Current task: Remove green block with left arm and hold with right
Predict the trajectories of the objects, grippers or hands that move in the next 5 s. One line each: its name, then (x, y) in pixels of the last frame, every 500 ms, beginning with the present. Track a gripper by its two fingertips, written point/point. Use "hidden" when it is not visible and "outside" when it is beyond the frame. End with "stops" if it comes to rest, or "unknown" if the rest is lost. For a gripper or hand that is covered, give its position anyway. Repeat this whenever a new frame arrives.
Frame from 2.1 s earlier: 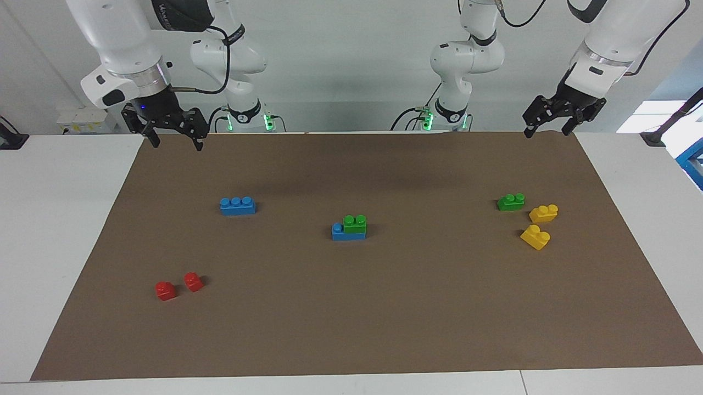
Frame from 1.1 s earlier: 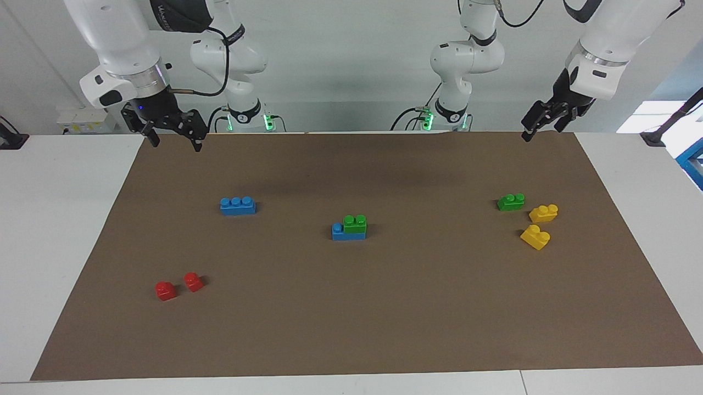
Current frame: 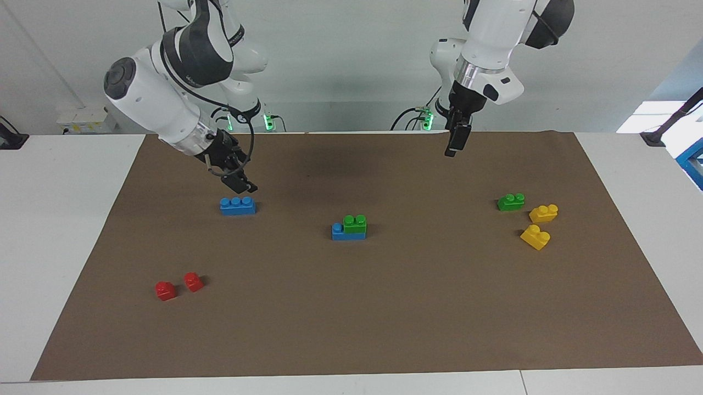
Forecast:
robot's left gripper: (443, 155)/(440, 130) (406, 168)/(401, 144) (381, 192)/(373, 168) (370, 206)/(362, 182) (364, 222)/(357, 197) (362, 228)/(355, 203) stops
robot's right gripper: (256, 168)/(261, 196) (290, 186)/(289, 215) (307, 200)/(304, 227) (320, 206)/(318, 233) (331, 216)/(328, 242) (339, 218)/(336, 244) (344, 219)/(340, 244) (347, 223)/(345, 241) (346, 222)/(344, 242) stops

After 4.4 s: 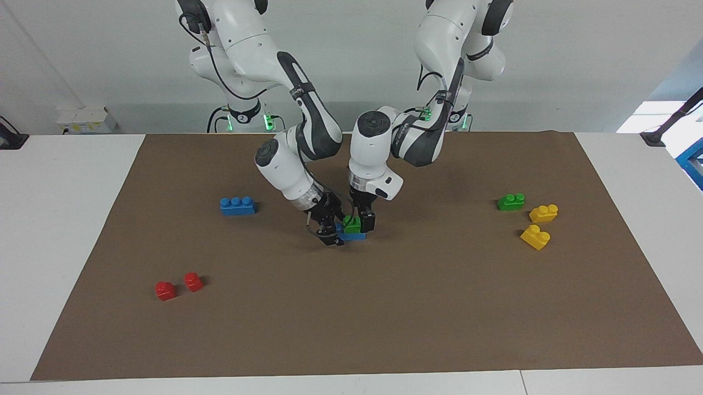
green block: (354, 225) (353, 225) (353, 226) (353, 226) (352, 226) (353, 224) (357, 219) (372, 206) (452, 218) (486, 224) (494, 228)
long blue block: (348, 233) (348, 234) (348, 235) (348, 236) (348, 236) (349, 235) (351, 233) (349, 233) (291, 242) (268, 243) (255, 243)
robot's left gripper: (364, 232)/(356, 208) (363, 232)/(355, 209) (363, 233)/(355, 209) (364, 233)/(355, 210) (362, 234)/(354, 213) (362, 233)/(358, 224) (371, 219)/(368, 210) (404, 208)/(401, 198) (462, 224)/(459, 213) (503, 232)/(502, 223) (499, 235)/(501, 226)
robot's right gripper: (345, 222)/(342, 244) (344, 223)/(340, 246) (342, 231)/(341, 243) (342, 233)/(341, 242) (342, 233)/(341, 242) (342, 233)/(341, 242) (344, 230)/(343, 240) (340, 231)/(339, 241) (284, 241)/(284, 251) (258, 242)/(258, 252) (243, 243)/(243, 253)

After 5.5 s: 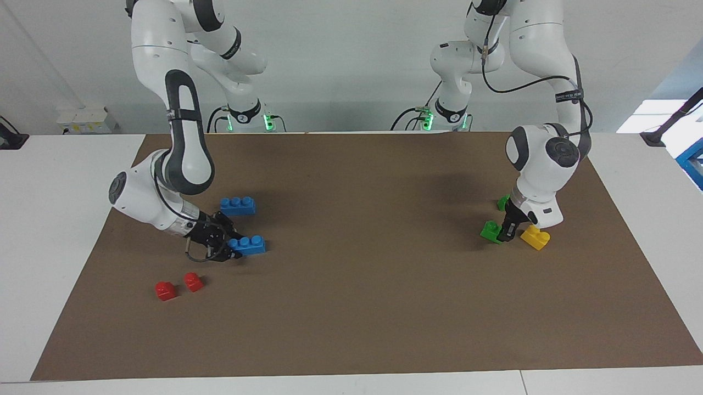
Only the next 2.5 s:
robot's left gripper: (501, 240)/(503, 231) (503, 245)/(513, 224) (517, 224)/(537, 207) (527, 178)/(556, 168) (528, 158)/(562, 152) (531, 137)/(566, 132)
robot's right gripper: (242, 241)/(241, 256) (240, 208)/(237, 235) (216, 167)/(224, 188) (164, 150)/(197, 156) (148, 147)/(188, 149) (148, 144)/(186, 146)

